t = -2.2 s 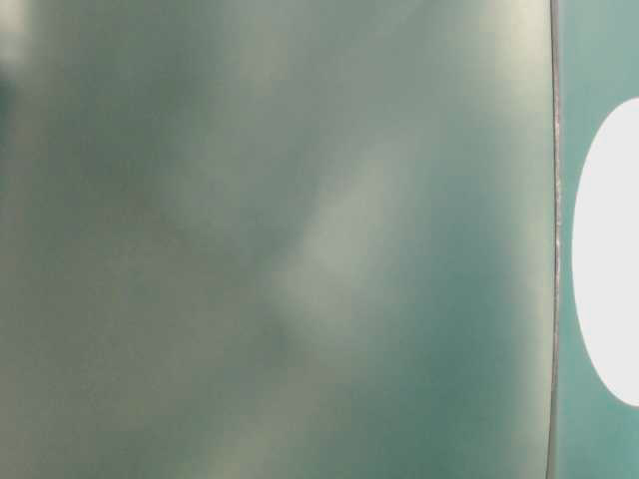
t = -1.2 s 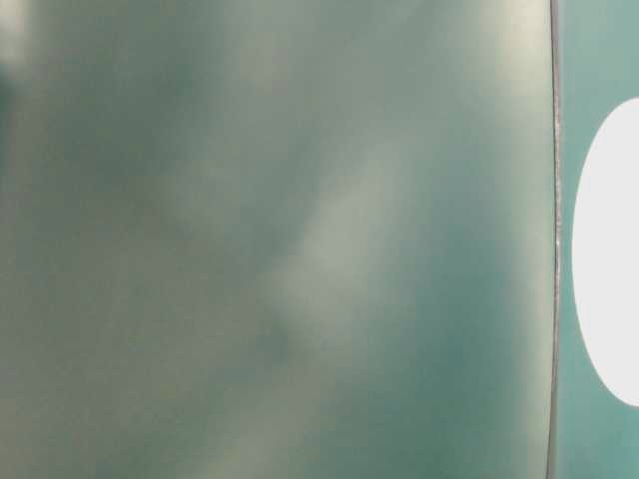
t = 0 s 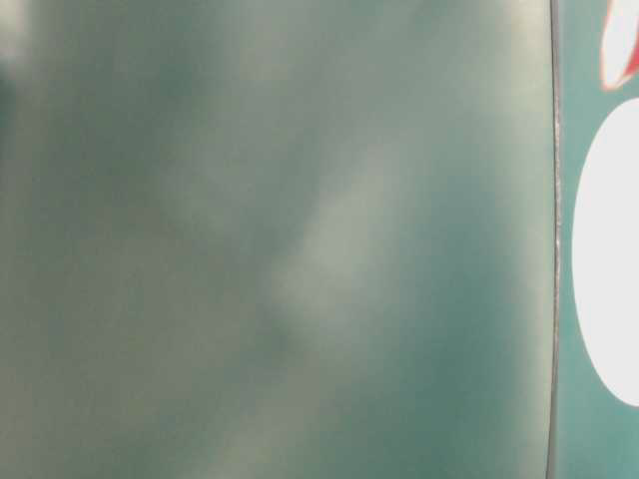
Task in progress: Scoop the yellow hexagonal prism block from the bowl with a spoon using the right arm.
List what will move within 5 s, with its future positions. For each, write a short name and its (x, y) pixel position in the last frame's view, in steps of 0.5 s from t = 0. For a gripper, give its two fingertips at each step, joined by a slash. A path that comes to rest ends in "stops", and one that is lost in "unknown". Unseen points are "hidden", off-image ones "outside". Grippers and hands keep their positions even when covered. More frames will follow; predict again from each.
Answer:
red plastic spoon: (621, 42) (548, 69) (513, 95) (532, 115) (565, 123) (592, 123) (609, 133) (618, 178) (627, 197) (632, 202) (633, 206)
black robot gripper: outside outside (465, 49)/(475, 40) (498, 94)/(505, 84) (549, 115)/(554, 106) (594, 127)/(598, 119) (621, 142)/(624, 135) (619, 180)/(622, 173) (624, 194)/(628, 188) (630, 199)/(634, 193) (630, 202)/(634, 196)

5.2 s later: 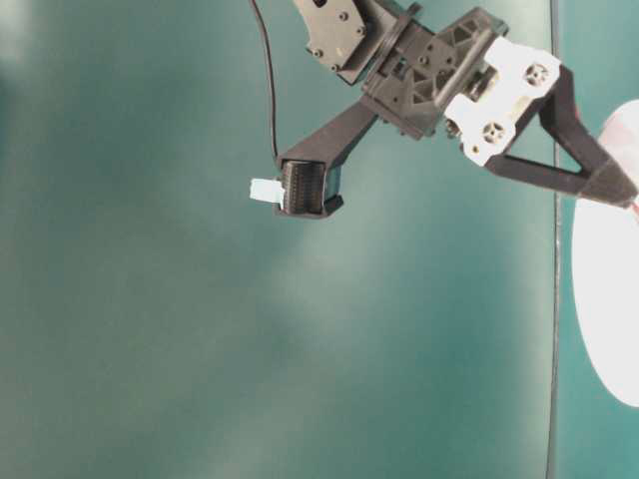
red plastic spoon: (633, 207) (596, 231) (458, 216) (372, 180) (368, 174) (369, 173) (373, 171) stops
yellow hexagonal block: hidden (619, 317) (470, 301) (384, 269) (381, 262) (383, 262) (388, 259) stops
black robot gripper: (630, 203)/(634, 197) (579, 208)/(585, 201) (435, 192)/(444, 184) (350, 156)/(361, 148) (345, 151)/(357, 143) (346, 150)/(358, 142) (350, 149)/(362, 141) stops

